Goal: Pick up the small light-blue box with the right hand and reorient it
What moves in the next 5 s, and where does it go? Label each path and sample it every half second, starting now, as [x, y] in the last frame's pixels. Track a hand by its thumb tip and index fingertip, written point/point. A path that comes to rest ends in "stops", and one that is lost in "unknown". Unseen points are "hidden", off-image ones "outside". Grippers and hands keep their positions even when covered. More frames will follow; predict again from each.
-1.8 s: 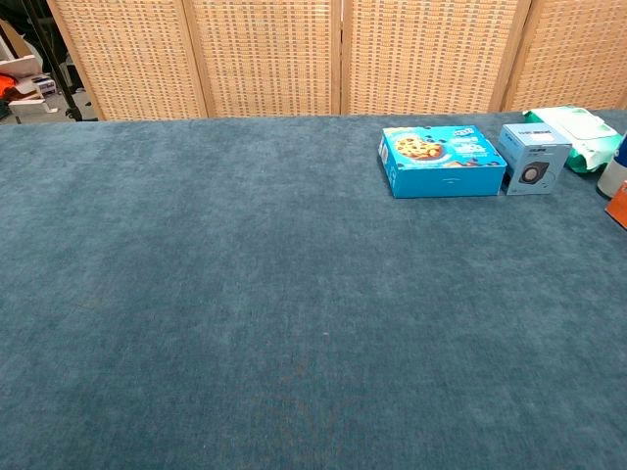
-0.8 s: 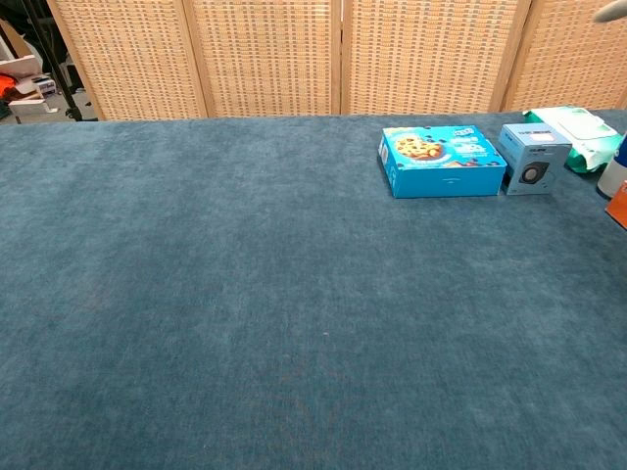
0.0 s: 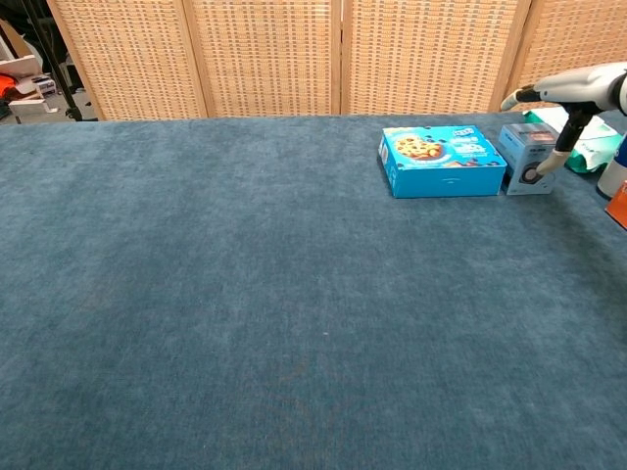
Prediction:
small light-blue speaker box: [532, 159] [531, 155] [513, 139] [503, 149] [484, 203] [455, 237] [449, 242] [449, 242] [442, 239] [434, 223] [441, 235]
right robot hand: [538, 171]/[503, 108] [531, 155]/[513, 120] [520, 144]/[495, 99] [512, 157]/[481, 105] [485, 213]/[458, 160] [458, 236]/[421, 157] [454, 250]/[387, 155] [454, 261]/[380, 184] [441, 254]/[397, 202] [435, 224]/[414, 181] [446, 235]/[435, 188]

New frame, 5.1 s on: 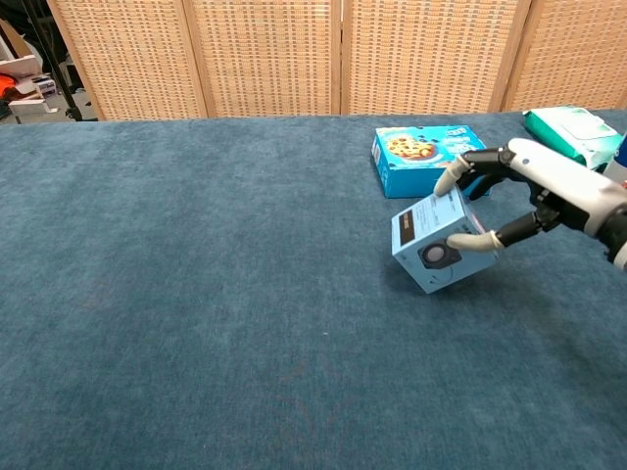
small light-blue speaker box: [443, 240] [470, 261] [474, 265] [474, 265] [474, 265] [474, 265] [457, 255] [396, 219] [396, 200] [404, 218] [424, 241]
right robot hand: [449, 241]/[438, 193] [485, 256]/[451, 152] [504, 258]/[452, 134] [482, 278]/[442, 176] [462, 284]/[433, 194] [465, 288]/[448, 212] [448, 277]/[440, 204] [393, 240]/[393, 158] [398, 222]/[407, 142] [405, 242]/[414, 164] [444, 240]/[433, 139]

